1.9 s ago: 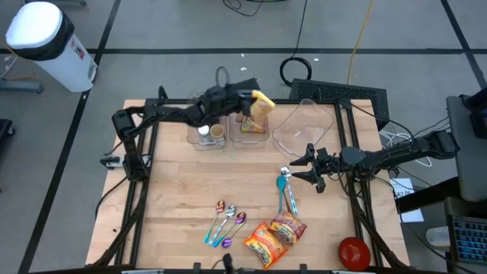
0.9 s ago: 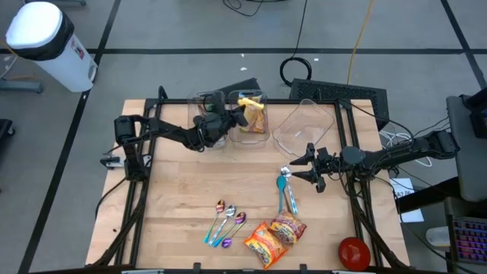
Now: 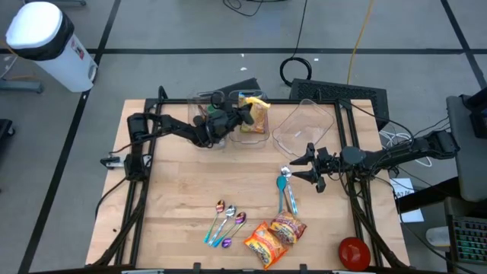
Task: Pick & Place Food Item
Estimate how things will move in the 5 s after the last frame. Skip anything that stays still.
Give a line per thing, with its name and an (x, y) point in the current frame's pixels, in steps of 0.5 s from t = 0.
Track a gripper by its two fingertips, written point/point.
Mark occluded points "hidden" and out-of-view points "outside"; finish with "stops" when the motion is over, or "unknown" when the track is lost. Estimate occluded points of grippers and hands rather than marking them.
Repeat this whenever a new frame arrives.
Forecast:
yellow snack bag: (256, 113) (254, 116) (251, 123) (248, 128) stops
copper spoon with teal handle: (214, 221) (214, 221) (214, 221) (214, 221) (214, 221) (214, 221) (214, 221) (214, 221) (212, 221) (215, 215) (241, 183)
robot's left gripper: (252, 104)/(252, 104) (250, 106)/(255, 107) (252, 99)/(262, 105) (260, 96)/(269, 107) (244, 129)/(247, 143) (223, 169)/(223, 180) (220, 198)/(219, 209) (222, 197)/(223, 208) (224, 203)/(224, 208) (226, 202)/(226, 203) (252, 172)/(252, 172)

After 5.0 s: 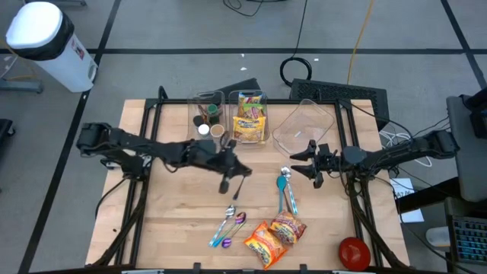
copper spoon with teal handle: (241, 183) (260, 174) (260, 174) (263, 178) (277, 151) (287, 134) (293, 126) (299, 119) (298, 129) (292, 133) (295, 134)
clear plastic container: (304, 128) (304, 128) (304, 128) (304, 128) (304, 128) (308, 124) (314, 119) (313, 120) (311, 121) (305, 124) (304, 125)
robot's left gripper: (252, 172)/(252, 172) (272, 166)/(271, 167) (272, 166)/(272, 167) (272, 160)/(272, 165) (253, 143)/(253, 161) (236, 144)/(241, 159) stops
robot's right gripper: (291, 166)/(290, 157) (270, 170)/(270, 162) (263, 171)/(263, 164) (263, 169)/(263, 168) (275, 152)/(275, 152) (299, 117)/(299, 117) (295, 116)/(295, 116) (313, 105)/(313, 105) (302, 116)/(302, 116) (297, 117)/(297, 117) (296, 118)/(299, 116)

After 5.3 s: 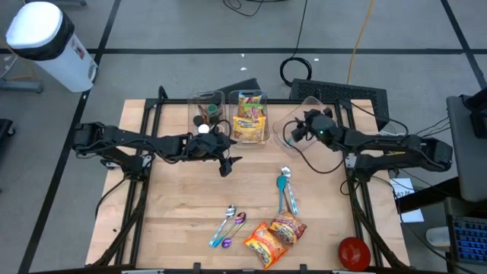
silver spoon with blue handle: (222, 225) (222, 225) (222, 225) (222, 225) (223, 225) (218, 228) (223, 193) (244, 178) (250, 178) (250, 178) (263, 159)
robot's left gripper: (237, 142)/(242, 157) (236, 154)/(240, 167) (227, 194)/(227, 209) (233, 202)/(232, 216) (231, 207)/(231, 214) (228, 210)/(228, 211) (234, 179)/(235, 179) (255, 164)/(255, 164) (260, 164)/(260, 165) (260, 164)/(260, 164) (247, 155)/(248, 170)
robot's right gripper: (295, 117)/(303, 111) (289, 132)/(295, 122) (285, 165)/(286, 153) (282, 173)/(282, 162) (282, 174)/(282, 162) (282, 174)/(282, 162) (282, 173)/(282, 162) (267, 169)/(269, 158) (254, 174)/(255, 164) (255, 168)/(255, 167) (263, 156)/(263, 156)

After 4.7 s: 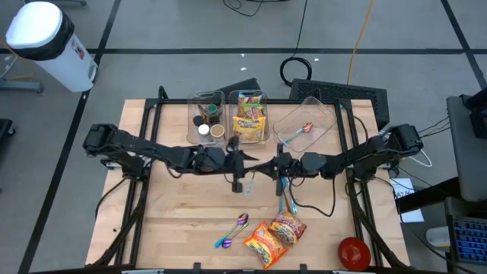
silver spoon with blue handle: (250, 179) (271, 145) (289, 133) (291, 131) stops
purple spoon with blue handle: (232, 231) (232, 231) (232, 231) (232, 231) (232, 231) (232, 231) (232, 231) (232, 231) (232, 231) (229, 228) (228, 217)
robot's left gripper: (260, 159)/(260, 165) (243, 156)/(244, 172) (246, 156)/(249, 170) (248, 154)/(251, 167) (248, 154)/(252, 167) (248, 154)/(251, 167) (245, 174)/(245, 188) (240, 196)/(238, 210) (244, 210)/(242, 222) (243, 214)/(241, 222) (240, 208)/(240, 209)
robot's right gripper: (254, 169)/(254, 169) (278, 135)/(278, 135) (304, 112)/(304, 112) (297, 120)/(298, 120) (295, 120)/(301, 116) (291, 115)/(302, 106) (285, 131)/(294, 120) (281, 153)/(287, 141) (278, 164)/(283, 151) stops

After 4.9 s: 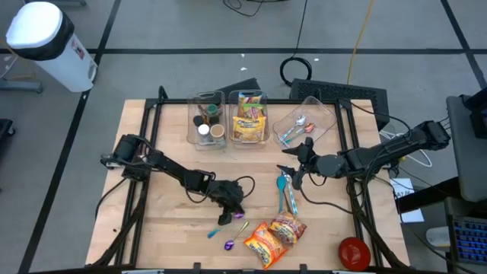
purple spoon with blue handle: (226, 224) (237, 188) (241, 182) (246, 177) (246, 177) (248, 179) (269, 154) (294, 130) (298, 136) stops
robot's left gripper: (241, 212)/(241, 213) (249, 180)/(249, 180) (255, 163)/(255, 163) (256, 165)/(256, 165) (256, 164)/(256, 165) (255, 161)/(256, 167) (250, 163)/(250, 178) (252, 166)/(253, 180) stops
robot's right gripper: (278, 165)/(283, 151) (276, 164)/(281, 151) (269, 169)/(272, 155) (251, 174)/(253, 161) (252, 168)/(252, 166) (252, 168)/(252, 168) (273, 142)/(273, 142) (304, 118)/(304, 118) (304, 127)/(304, 127) (303, 128)/(305, 127) (297, 127)/(305, 121)

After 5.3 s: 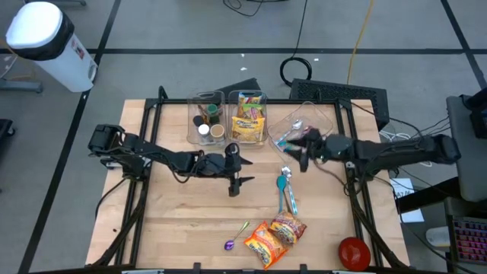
maroon snack bag: (288, 228) (288, 228) (288, 228) (288, 228) (288, 228) (288, 228) (288, 228) (287, 228) (284, 217) (280, 201) (275, 181)
robot's left gripper: (253, 164)/(255, 178) (253, 160)/(255, 174) (253, 160)/(255, 174) (255, 167)/(256, 180) (258, 188)/(254, 202) (256, 188)/(253, 202) (256, 187)/(253, 202) (256, 186)/(254, 200) (256, 186)/(254, 200) (261, 178)/(260, 192) (263, 169)/(262, 182)
robot's right gripper: (284, 148)/(288, 141) (281, 163)/(281, 162) (290, 155)/(290, 155) (287, 153)/(287, 152) (284, 160)/(284, 158) (291, 228)/(283, 213) (292, 223)/(291, 211) (291, 221)/(291, 215) (291, 217)/(291, 217) (288, 197)/(288, 197) (282, 177)/(282, 177)

